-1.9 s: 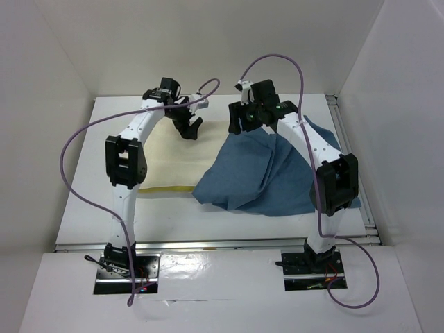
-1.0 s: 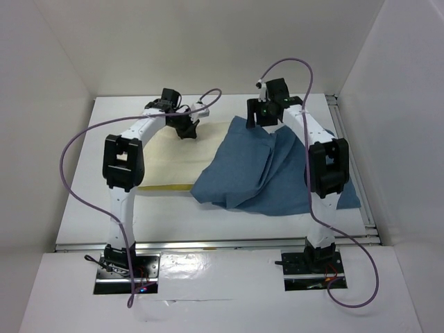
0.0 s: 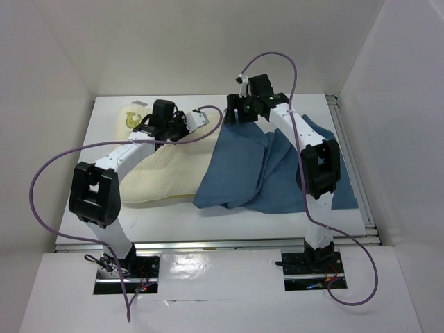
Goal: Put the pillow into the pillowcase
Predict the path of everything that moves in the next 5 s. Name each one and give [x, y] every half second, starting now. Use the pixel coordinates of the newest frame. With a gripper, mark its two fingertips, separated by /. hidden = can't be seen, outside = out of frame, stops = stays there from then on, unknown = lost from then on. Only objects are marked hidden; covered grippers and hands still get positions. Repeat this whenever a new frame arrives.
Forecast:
blue pillowcase: [275, 169] [275, 169] [275, 169] [276, 171] [279, 167] [279, 166] [280, 167] [280, 167] [280, 167] [282, 164] [283, 155]
robot's right gripper: [225, 123]/[239, 121] [225, 111]/[240, 109] [223, 115]/[237, 112] [231, 116]/[231, 116] [218, 113]/[221, 112] [222, 109]/[228, 107] [225, 106]/[232, 104] [230, 109]/[239, 106] [239, 108]/[239, 108] [218, 102]/[218, 102] [203, 109]/[203, 109]

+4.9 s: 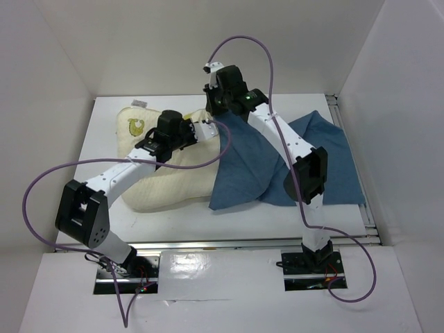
cream pillow with yellow band: [172, 157] [194, 176] [198, 176] [172, 139] [165, 135] [170, 154] [173, 158] [175, 163] [174, 174] [173, 202] [179, 215]
blue pillowcase: [284, 161] [279, 127] [274, 122] [268, 123] [261, 143] [260, 165] [261, 166] [262, 167] [264, 172] [274, 186] [264, 228]
robot's left gripper: [193, 130]/[193, 130] [203, 134]/[203, 134] [204, 137]/[204, 137] [190, 106]/[190, 106] [187, 120]/[194, 129] [173, 98]/[193, 117] [181, 97]/[184, 98] [186, 133]/[186, 133] [191, 147]/[191, 147] [199, 172]/[199, 172] [178, 134]/[188, 148]
robot's right gripper: [206, 110]/[206, 110] [190, 110]/[190, 110] [190, 113]/[190, 113] [203, 84]/[203, 84] [215, 115]/[215, 115] [218, 136]/[218, 136] [222, 148]/[222, 148] [227, 149]/[227, 149] [230, 155]/[239, 143] [232, 131]/[241, 121] [236, 191]/[239, 186]

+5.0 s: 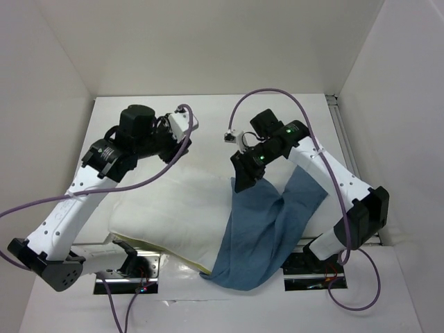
cream pillow with yellow band: [179, 215] [179, 213] [178, 207] [169, 163] [170, 155] [171, 155] [189, 155] [193, 154] stops
blue pillowcase: [264, 228] [260, 230] [267, 220] [263, 159] [265, 157] [264, 156] [280, 151] [286, 150] [289, 150] stops
robot's left gripper: [179, 137]/[188, 150] [168, 118]/[182, 128] [160, 115]/[174, 124] [151, 115]/[166, 122] [146, 116]/[165, 122] [175, 134]/[175, 134] [176, 138]/[176, 138] [175, 142]/[175, 142] stops
robot's right gripper: [236, 191]/[240, 186] [223, 205]/[224, 202] [229, 217]/[230, 215] [205, 155]/[207, 151] [217, 139]/[222, 132] [223, 137]/[230, 130] [255, 145]/[262, 140] [238, 114]/[246, 109] [225, 158]/[233, 151] [230, 149]/[238, 141] [235, 147]/[243, 140]

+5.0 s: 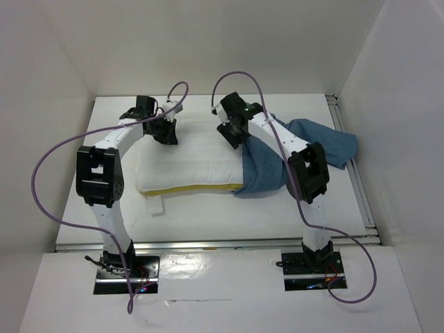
cream pillow with yellow band: [193, 155] [193, 155] [193, 155] [193, 155] [193, 155] [191, 155] [185, 157] [182, 158] [184, 158] [185, 159] [187, 154]
blue pillowcase: [291, 151] [291, 151] [291, 151] [291, 151] [291, 151] [283, 148] [276, 157] [270, 161] [269, 160] [269, 160] [272, 156]
robot's left gripper: [177, 143]/[177, 143] [180, 143]/[180, 143] [180, 143]/[180, 143] [180, 143]/[180, 143] [180, 143]/[180, 143] [180, 143]/[180, 143] [181, 144]/[181, 144] [168, 142]/[180, 155] [168, 174]/[171, 197] [183, 166]/[183, 189] [189, 177]/[189, 177]
robot's right gripper: [236, 147]/[243, 140] [239, 143]/[246, 137] [244, 146]/[250, 140] [239, 143]/[245, 138] [238, 146]/[244, 141] [222, 138]/[222, 138] [207, 160]/[207, 160] [225, 144]/[231, 139] [234, 140]/[240, 136] [236, 144]/[242, 140] [238, 145]/[244, 140]

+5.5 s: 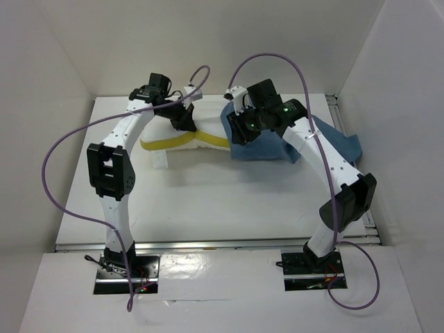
cream pillow with yellow band: [192, 126] [192, 130] [190, 129] [188, 129] [184, 134] [179, 152] [179, 158] [180, 149] [173, 147] [163, 146] [161, 146]
blue pillowcase: [287, 135] [296, 131] [284, 140] [272, 149] [269, 153] [262, 147] [251, 140] [245, 126] [237, 122] [226, 120] [224, 119]
robot's left gripper: [196, 129]/[196, 129] [196, 128]/[196, 128] [195, 129]/[195, 129] [194, 124]/[194, 124] [197, 120]/[197, 120] [181, 138]/[181, 138] [182, 129]/[182, 129] [152, 109]/[170, 114] [133, 84]/[157, 94] [185, 137]/[196, 158] [175, 152]/[186, 173]
robot's right gripper: [233, 142]/[238, 138] [234, 141]/[241, 136] [240, 137]/[240, 137] [186, 131]/[186, 131] [192, 140]/[192, 140] [212, 112]/[212, 112] [198, 110]/[198, 110] [188, 95]/[199, 88] [211, 86]/[228, 75] [217, 108]/[233, 94] [225, 138]/[239, 127]

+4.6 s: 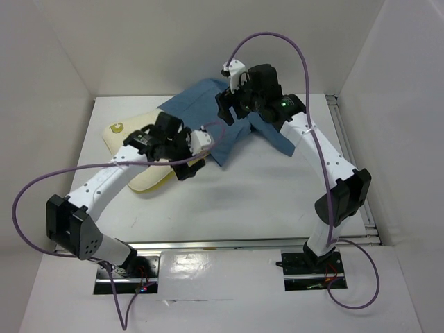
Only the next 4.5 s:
cream pillow with yellow band: [161, 146] [161, 146] [161, 146] [166, 146] [172, 146] [175, 146] [176, 146] [175, 145] [173, 141] [175, 141]
blue pillowcase: [223, 119] [225, 119] [225, 119] [229, 116] [234, 112] [238, 112] [242, 113] stops
robot's left gripper: [185, 153]/[194, 174] [173, 151]/[185, 171] [155, 157]/[168, 175] [153, 169]/[165, 186] [168, 165]/[168, 165] [181, 147]/[181, 147] [181, 150]/[181, 150] [186, 149]/[186, 149] [185, 139]/[185, 139] [186, 141]/[186, 141]
robot's right gripper: [219, 115]/[234, 101] [226, 141]/[241, 130] [236, 136]/[252, 127] [235, 138]/[250, 129] [227, 145]/[242, 137] [224, 140]/[240, 131] [243, 137]/[243, 137] [189, 122]/[189, 122] [217, 134]/[221, 131] [231, 118]/[242, 112]

